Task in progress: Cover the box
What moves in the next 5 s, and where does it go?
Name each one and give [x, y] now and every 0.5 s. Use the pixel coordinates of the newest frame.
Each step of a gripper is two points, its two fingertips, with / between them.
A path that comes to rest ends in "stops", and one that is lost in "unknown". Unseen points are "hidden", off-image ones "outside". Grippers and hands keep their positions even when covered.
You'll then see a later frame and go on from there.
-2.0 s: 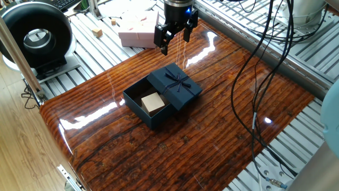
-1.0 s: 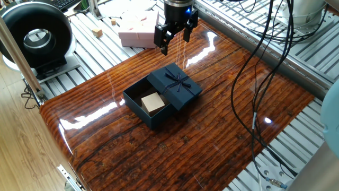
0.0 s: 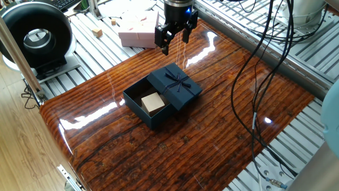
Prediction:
gripper: [174, 49]/[174, 49] [163, 35]/[163, 35] [157, 41]/[157, 41] [160, 50]/[163, 49] [155, 56]/[159, 53] [146, 63]/[154, 58] [148, 74]/[159, 65] [144, 77]/[157, 66] [143, 76]/[156, 68] [146, 77]/[160, 69] [146, 77]/[159, 68]

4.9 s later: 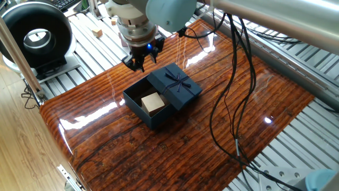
dark blue box lid with ribbon bow: [175, 86] [175, 86] [175, 86] [175, 86] [175, 86] [175, 86] [175, 86] [175, 86] [175, 86] [175, 86] [181, 90]
gripper: [143, 71]/[154, 62] [146, 65]/[155, 57] [149, 66]/[158, 56] [149, 73]/[159, 65] [146, 76]/[158, 68] [140, 78]/[156, 68] [139, 81]/[155, 71] [145, 86]/[160, 76] [147, 88]/[161, 77] [149, 87]/[162, 76] [151, 85]/[165, 73]

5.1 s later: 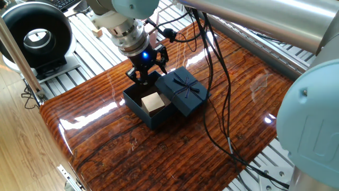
dark blue box lid with ribbon bow: [183, 91] [183, 91] [183, 91] [183, 91] [183, 91] [189, 84] [189, 84] stops
gripper: [151, 85]/[164, 73] [151, 87]/[164, 76] [155, 87]/[167, 77] [159, 87]/[171, 76] [156, 88]/[169, 78] [159, 89]/[170, 80] [161, 90]/[171, 81] [158, 89]/[170, 79] [158, 89]/[170, 79] [162, 88]/[170, 81] [163, 87]/[171, 80]

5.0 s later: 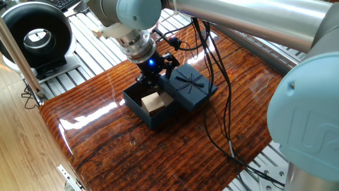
dark blue box lid with ribbon bow: [188, 87] [185, 80] [178, 89] [176, 88] [173, 85] [174, 86] [178, 86] stops
gripper: [162, 88]/[170, 81] [163, 87]/[171, 80] [156, 84]/[165, 78] [149, 84]/[159, 78] [144, 83]/[156, 76] [135, 82]/[148, 77] [127, 83]/[140, 79] [141, 82]/[149, 78] [145, 85]/[155, 78] [143, 83]/[157, 72] [153, 83]/[164, 71]

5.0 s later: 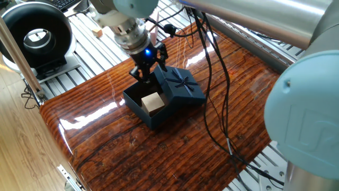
dark blue box lid with ribbon bow: [179, 86] [179, 86] [179, 86] [182, 82] [167, 81] [162, 80] [160, 81] [158, 84] stops
gripper: [157, 85]/[168, 73] [156, 86]/[168, 74] [163, 85]/[171, 79] [160, 85]/[169, 78] [148, 84]/[157, 77] [140, 84]/[149, 77] [137, 84]/[146, 77] [128, 88]/[138, 82] [123, 89]/[133, 84] [145, 71]/[145, 71] [162, 58]/[162, 58]

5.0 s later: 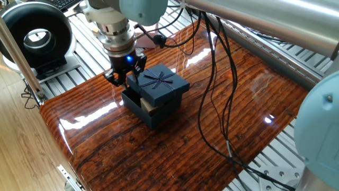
dark blue box lid with ribbon bow: [158, 84] [158, 84] [158, 84] [158, 84] [158, 84] [158, 84] [158, 84] [157, 85] [152, 93] stops
gripper: [161, 58]/[161, 58] [178, 53]/[178, 53] [182, 58]/[183, 56] [181, 65]/[182, 63] [177, 71]/[179, 69] [175, 74]/[177, 72] [172, 76]/[174, 74] [169, 77]/[172, 76] [166, 77]/[168, 76] [168, 69]/[168, 69] [171, 63]/[171, 62]

